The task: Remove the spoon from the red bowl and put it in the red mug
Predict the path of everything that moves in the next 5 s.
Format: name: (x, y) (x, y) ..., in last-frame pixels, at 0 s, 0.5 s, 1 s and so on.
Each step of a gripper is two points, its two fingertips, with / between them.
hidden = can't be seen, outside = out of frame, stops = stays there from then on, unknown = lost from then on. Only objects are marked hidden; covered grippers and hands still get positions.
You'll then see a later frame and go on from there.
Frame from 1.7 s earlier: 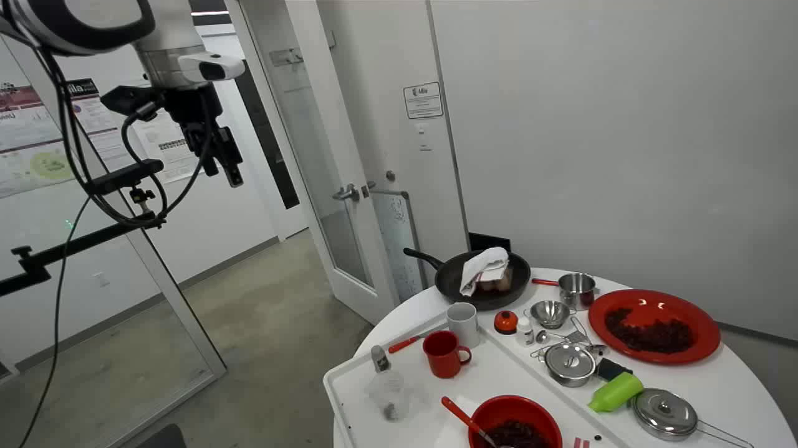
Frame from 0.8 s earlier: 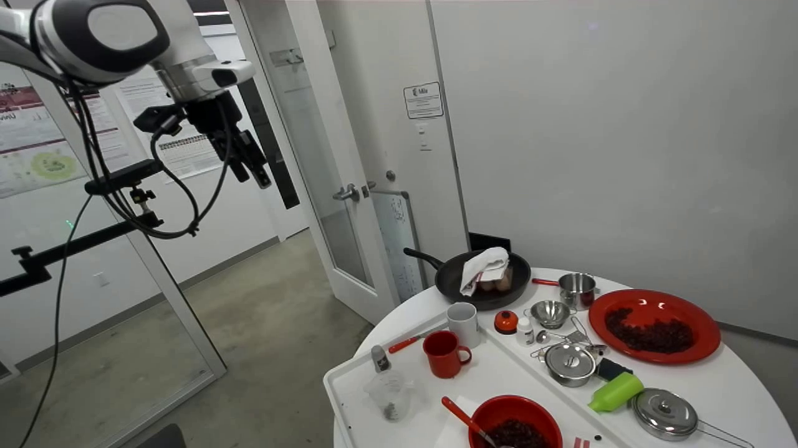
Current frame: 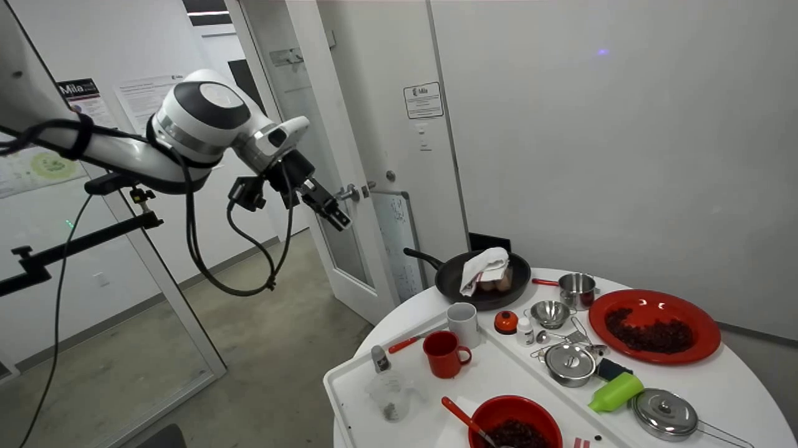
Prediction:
gripper: (351, 225)/(346, 227) (347, 262)/(349, 261) (351, 269)/(359, 267) (386, 322)/(405, 311) (407, 364)/(435, 352) (409, 390)/(435, 377) (426, 381)/(439, 363) (431, 385)/(442, 367) (432, 399)/(449, 382) (446, 412)/(467, 393) (445, 421)/(465, 405)

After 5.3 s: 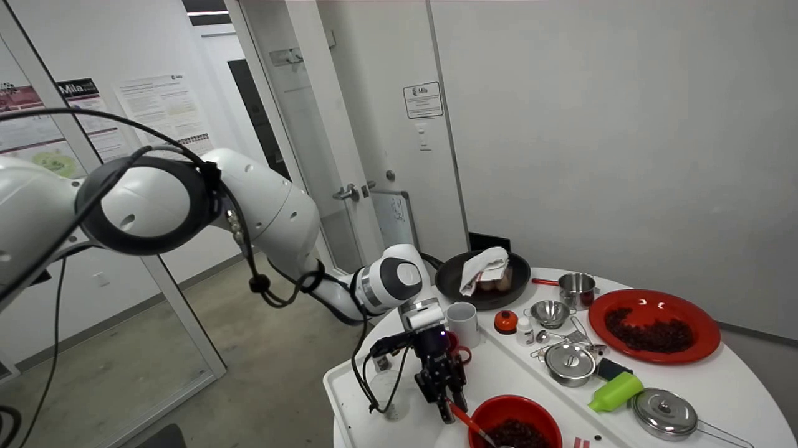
red-handled metal spoon: (479, 431) (477, 434) (480, 428) (465, 432) (451, 435) (455, 426) (462, 415) (469, 401) (464, 350) (446, 321) (433, 324)
gripper: (450, 423)/(463, 412) (456, 420)/(461, 416) (460, 414)/(465, 410) (459, 398)/(463, 394) (438, 419)/(442, 417) (422, 421)/(427, 421) (428, 410)/(433, 410) (438, 380)/(442, 378) (435, 332)/(438, 330) (422, 311)/(422, 309) (415, 319)/(414, 316)

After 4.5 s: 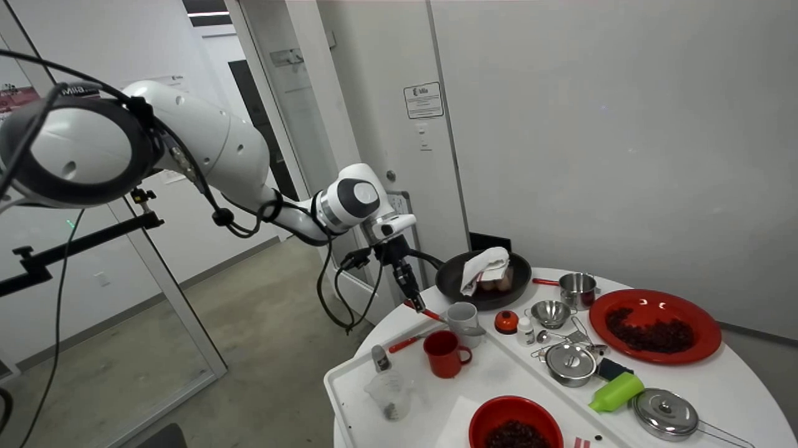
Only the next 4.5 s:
red-handled metal spoon: (446, 321) (434, 323) (422, 326) (409, 328) (413, 342) (417, 348) (421, 354) stops
gripper: (422, 311)/(422, 309) (415, 319)/(414, 316) (407, 320)/(405, 317) (395, 315)/(392, 313) (400, 329)/(397, 326) (409, 337)/(406, 334) (412, 349)/(409, 346) (416, 357)/(408, 351) (433, 352)/(419, 339) (443, 342)/(430, 330)

